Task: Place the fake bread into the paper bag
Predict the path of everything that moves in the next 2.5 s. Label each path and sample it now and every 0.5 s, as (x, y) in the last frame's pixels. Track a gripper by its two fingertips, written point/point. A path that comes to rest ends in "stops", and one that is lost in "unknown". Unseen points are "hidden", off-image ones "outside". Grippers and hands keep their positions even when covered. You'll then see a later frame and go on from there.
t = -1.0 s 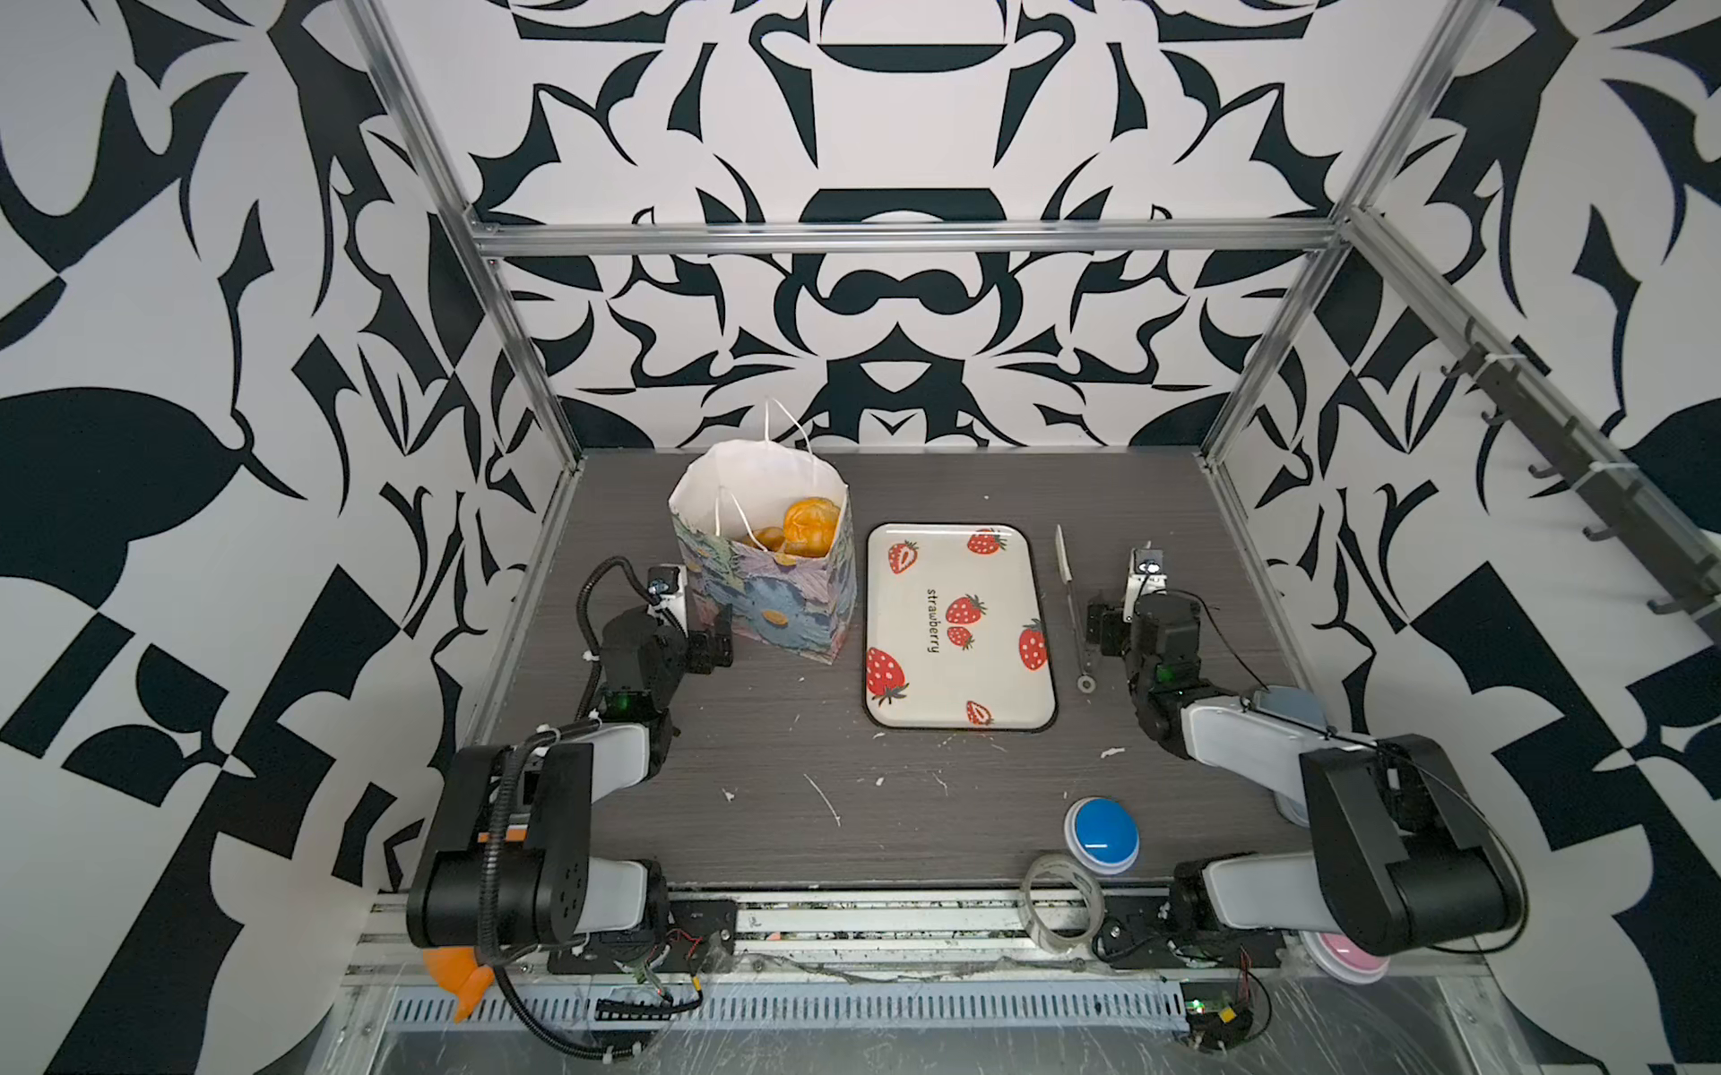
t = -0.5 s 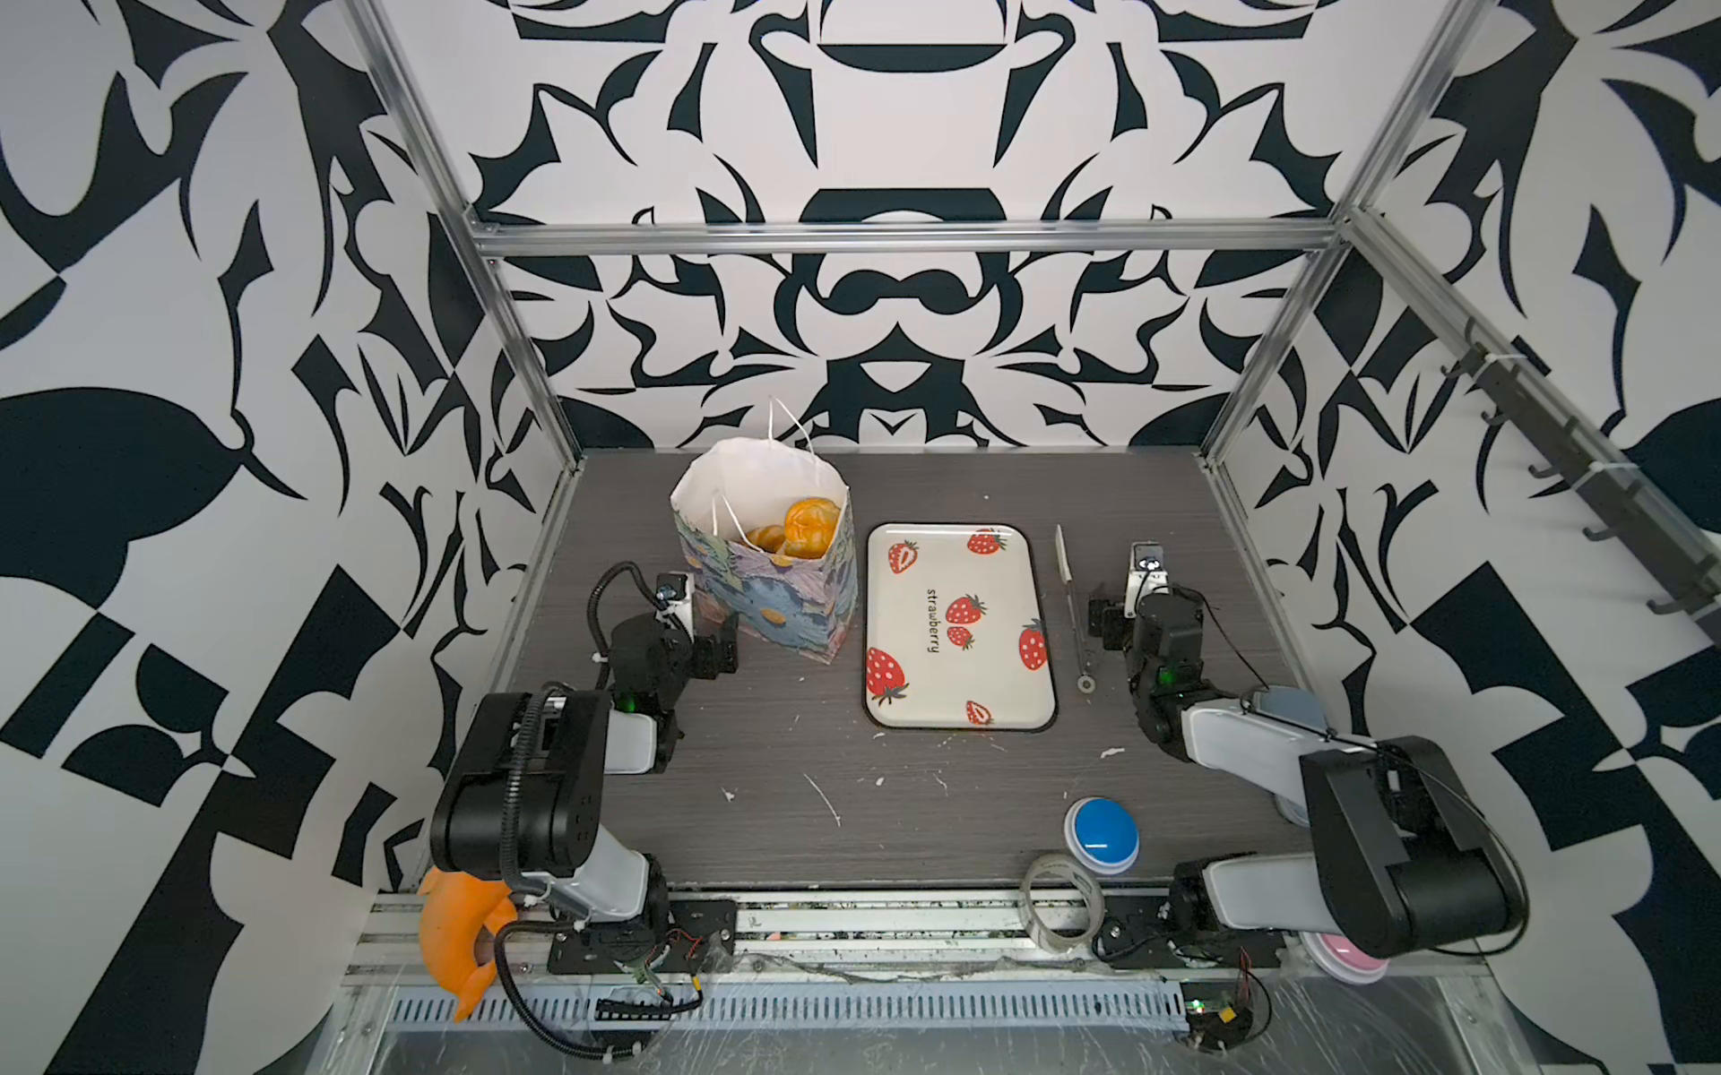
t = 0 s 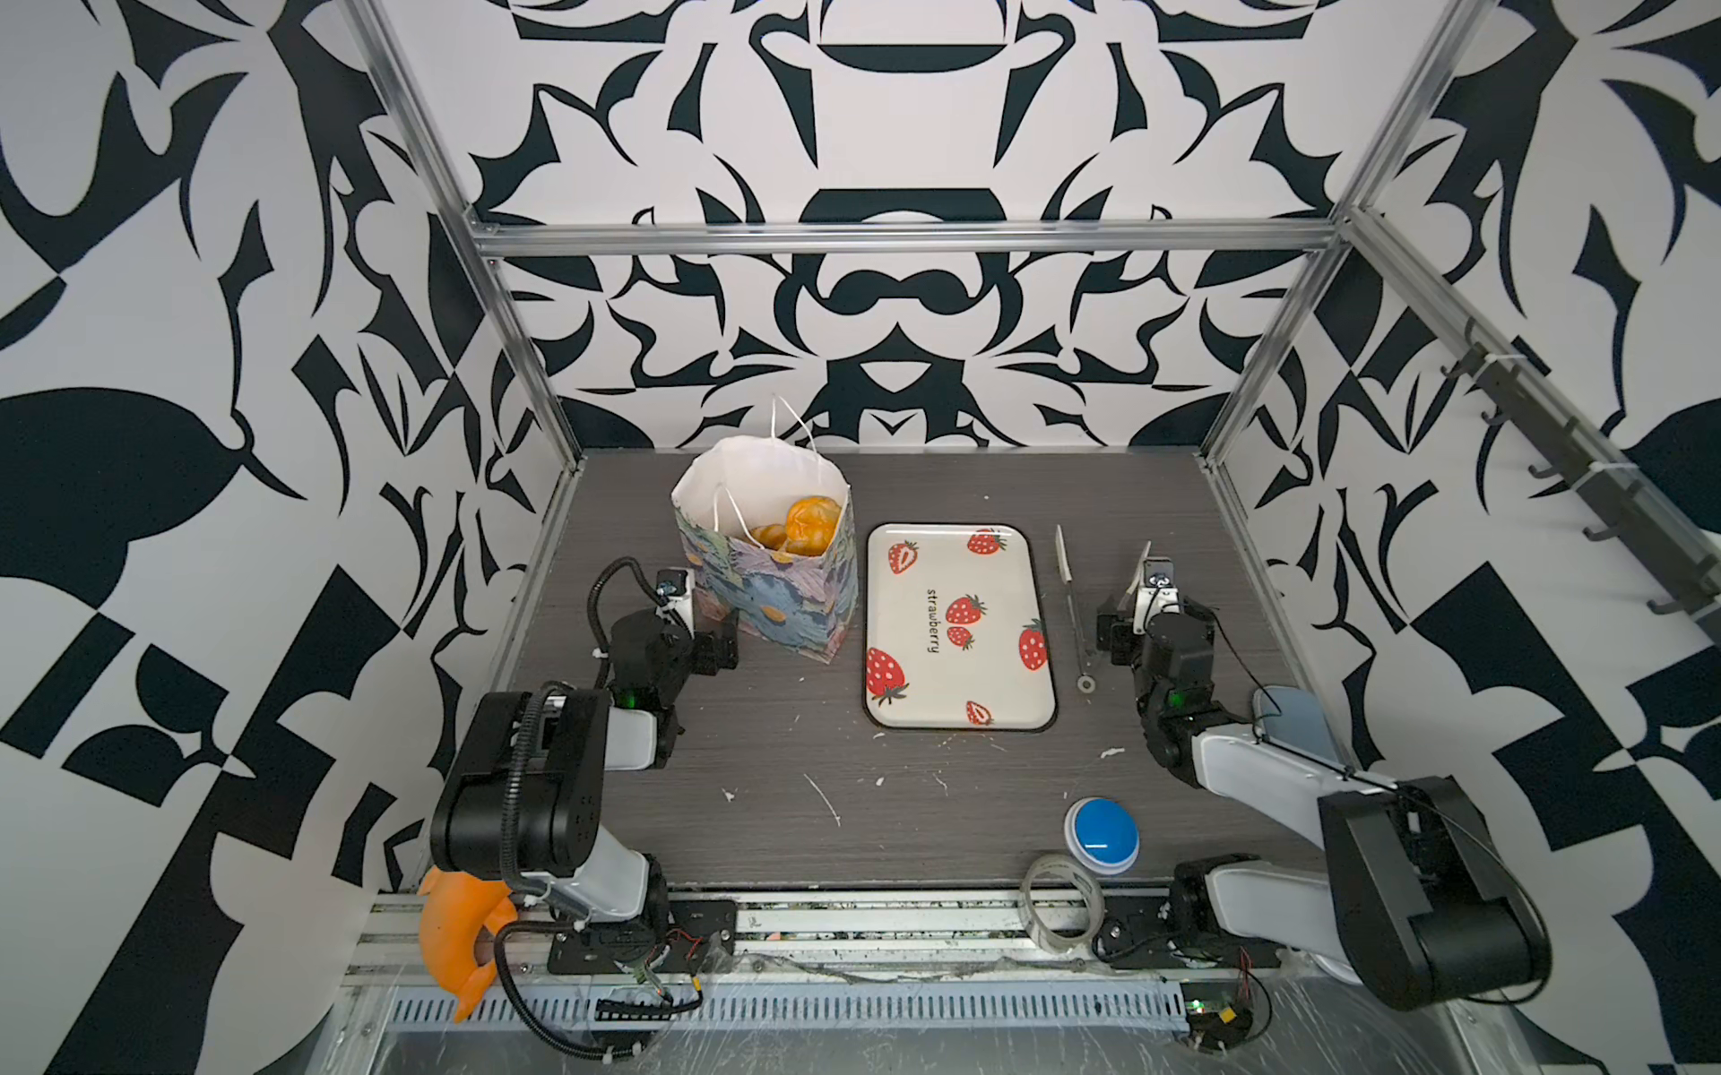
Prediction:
robot's right gripper: (1114, 599)/(1182, 601) (1116, 613)/(1184, 615) (1107, 615)/(1172, 616) (1083, 626)/(1144, 623) stops

